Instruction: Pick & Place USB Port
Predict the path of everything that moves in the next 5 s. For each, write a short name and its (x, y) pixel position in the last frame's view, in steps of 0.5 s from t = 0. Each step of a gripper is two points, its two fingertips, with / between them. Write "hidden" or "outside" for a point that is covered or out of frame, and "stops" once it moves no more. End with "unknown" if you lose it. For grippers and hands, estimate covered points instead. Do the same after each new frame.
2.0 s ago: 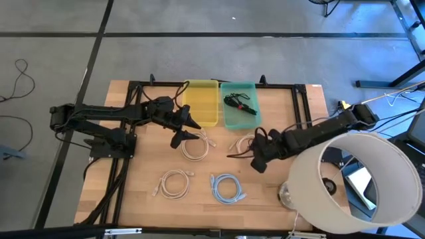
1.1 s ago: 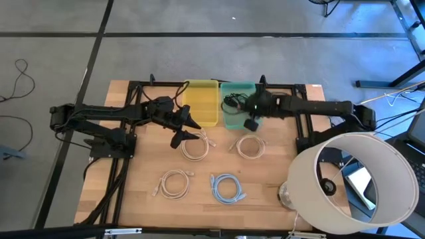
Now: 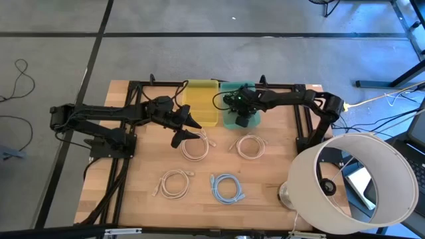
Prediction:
coiled white cable: (250, 147) (250, 147) (250, 147) (250, 147) (250, 146) (254, 142) (264, 124) (244, 111) (227, 101) (223, 104) (219, 105)
robot's left gripper: (201, 129)/(200, 137) (201, 129)/(200, 137) (200, 130)/(199, 138) (200, 130)/(198, 138) (200, 130)/(199, 138) (200, 130)/(199, 138) (200, 130)/(199, 138) (204, 126)/(201, 135) (207, 123)/(203, 135) (214, 114)/(213, 126) (217, 110)/(215, 122)
robot's right gripper: (239, 112)/(240, 109) (241, 109)/(244, 100) (242, 141)/(242, 132) (247, 160)/(247, 150) (249, 161)/(249, 152) (255, 151)/(255, 150) (261, 134)/(261, 133) (231, 119)/(231, 118) (228, 118)/(228, 118) (223, 122)/(223, 121) (219, 123)/(218, 122)

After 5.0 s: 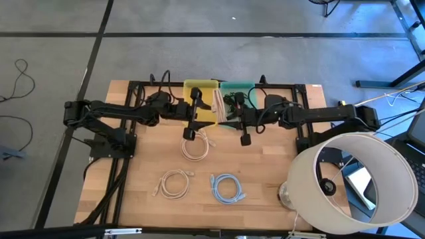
coiled white cable: (219, 105) (216, 106) (205, 103) (205, 103) (204, 102) (204, 100) (203, 99) (202, 98) (201, 98) (203, 98) (205, 98)
robot's left gripper: (217, 110)/(215, 122) (217, 111)/(215, 123) (217, 115)/(216, 122) (216, 120)/(216, 121) (213, 120)/(213, 120) (208, 103)/(208, 103) (209, 105)/(209, 106) (209, 106)/(209, 107) (207, 106)/(207, 109) (210, 89)/(211, 96) (191, 116)/(191, 124)
robot's right gripper: (219, 123)/(218, 122) (217, 123)/(217, 122) (206, 121)/(206, 120) (207, 122)/(206, 118) (234, 111)/(237, 96) (257, 117)/(263, 103) (257, 117)/(263, 103) (257, 118)/(263, 104) (257, 118)/(263, 104) (257, 118)/(264, 104) (261, 122)/(267, 108)

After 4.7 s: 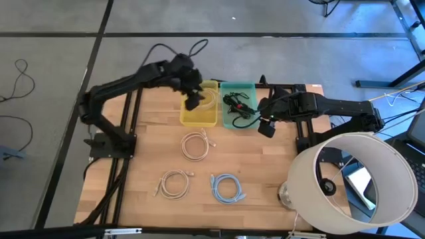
coiled white cable: (196, 146) (196, 146) (196, 146) (196, 146) (194, 148) (193, 150) (195, 135) (198, 106) stops
robot's left gripper: (203, 92)/(204, 99) (185, 131)/(186, 139) (185, 137)/(189, 143) (182, 135)/(187, 140) (181, 140)/(186, 145) (184, 141)/(185, 141) (191, 121)/(191, 122) (190, 91)/(190, 92) (192, 92)/(193, 93) (194, 97)/(194, 98) (194, 97)/(196, 99)

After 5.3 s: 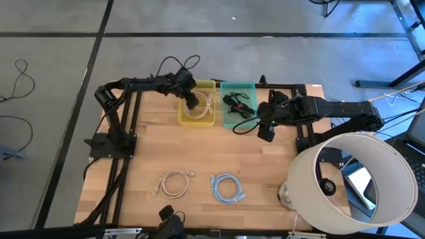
robot's left gripper: (193, 94)/(195, 98) (190, 92)/(192, 96) (172, 133)/(172, 139) (176, 141)/(177, 148) (179, 140)/(179, 147) (179, 138)/(179, 145) (172, 146)/(174, 152) (170, 161)/(171, 167) (172, 169)/(173, 175) stops
robot's right gripper: (258, 123)/(263, 109) (258, 123)/(263, 109) (279, 127)/(286, 113) (262, 130)/(268, 113) (262, 113)/(269, 99) (261, 127)/(261, 113) (258, 130)/(260, 118) (258, 136)/(259, 123) (260, 139)/(261, 127) (260, 136)/(259, 122) (259, 132)/(260, 118)

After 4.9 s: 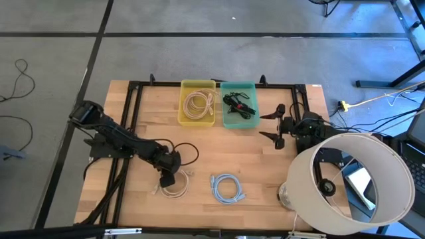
coiled white cable: (173, 183) (175, 178) (186, 157) (194, 116) (200, 102) (198, 104) stops
robot's left gripper: (171, 169)/(172, 174) (173, 168)/(173, 169) (187, 140)/(187, 141) (193, 103)/(194, 104) (197, 88)/(198, 89) (194, 95)/(194, 96) (194, 95)/(196, 98) (197, 95)/(201, 102) (208, 139)/(207, 148) (216, 160)/(215, 169) (221, 168)/(220, 177)

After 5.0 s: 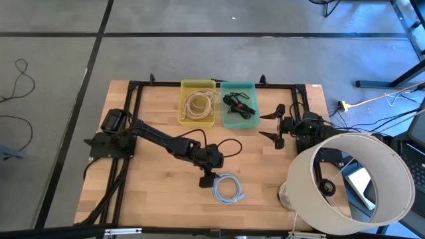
coiled blue cable: (227, 189) (227, 189) (220, 169) (211, 144) (202, 119) (199, 99) (203, 102) stops
robot's left gripper: (221, 168)/(220, 177) (220, 174)/(220, 182) (222, 176)/(222, 180) (217, 167)/(217, 168) (203, 109)/(203, 111) (197, 87)/(197, 89) (201, 95)/(201, 96) (200, 90)/(202, 96) (199, 82)/(202, 89) (209, 103)/(206, 115) (217, 119)/(218, 131)

